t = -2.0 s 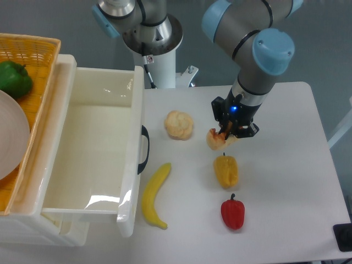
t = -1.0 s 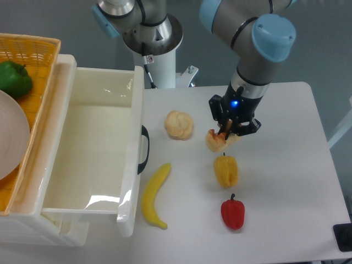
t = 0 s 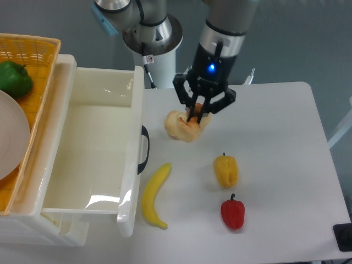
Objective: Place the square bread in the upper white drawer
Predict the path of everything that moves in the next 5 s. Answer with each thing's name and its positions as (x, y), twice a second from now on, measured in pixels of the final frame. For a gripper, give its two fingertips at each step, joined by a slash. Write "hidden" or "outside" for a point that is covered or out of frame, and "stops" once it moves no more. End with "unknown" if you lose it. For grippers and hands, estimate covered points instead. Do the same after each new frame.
square bread: (193, 127) (161, 124) (162, 138) (206, 154) (211, 156) stops
yellow bell pepper: (226, 171) (226, 171) (231, 170) (242, 168) stops
gripper: (200, 124)/(191, 121) (170, 112)/(158, 109) (130, 117)/(113, 110) (130, 119)/(113, 112) (157, 124)/(132, 113) (199, 135)/(172, 116) (200, 148)/(184, 123) (203, 152)/(191, 126) (210, 158)/(199, 133) (216, 163)/(204, 139) (218, 163)/(207, 139)

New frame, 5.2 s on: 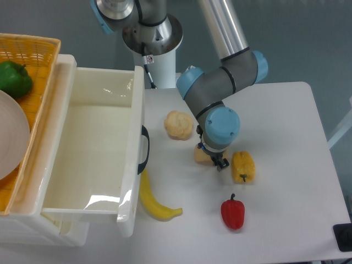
square bread: (211, 156) (213, 157) (214, 153) (208, 144) (195, 138) (176, 129) (167, 124) (164, 122) (164, 121) (164, 118) (160, 112)
gripper: (218, 163)/(208, 141) (216, 157)/(213, 152) (218, 153)/(217, 151) (215, 137)/(213, 136) (197, 135)/(195, 133) (176, 124)/(174, 123) (166, 118)/(164, 117) (166, 118)/(164, 117) (167, 116)/(164, 114) (166, 115)/(163, 114) (162, 107)/(160, 106)

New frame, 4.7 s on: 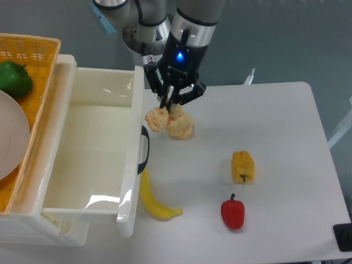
square bread: (163, 117) (158, 109) (136, 110) (113, 112) (106, 115) (104, 118) (106, 121) (104, 125) (100, 130) (101, 135) (108, 137)
gripper: (166, 113)/(163, 112) (160, 104)/(158, 103) (136, 100)/(133, 99) (115, 108)/(101, 100) (113, 111)/(94, 100) (111, 114)/(91, 101) (113, 118)/(85, 100) (112, 119)/(80, 98) (105, 128)/(75, 106) (109, 131)/(78, 110) (116, 133)/(86, 112)

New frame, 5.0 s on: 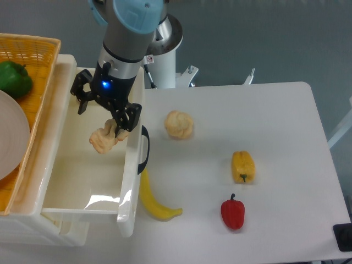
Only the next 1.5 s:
square bread: (108, 137) (111, 136) (114, 172) (114, 182)
gripper: (116, 133)/(86, 112) (122, 132)/(91, 112) (121, 131)/(90, 110) (127, 132)/(96, 112)

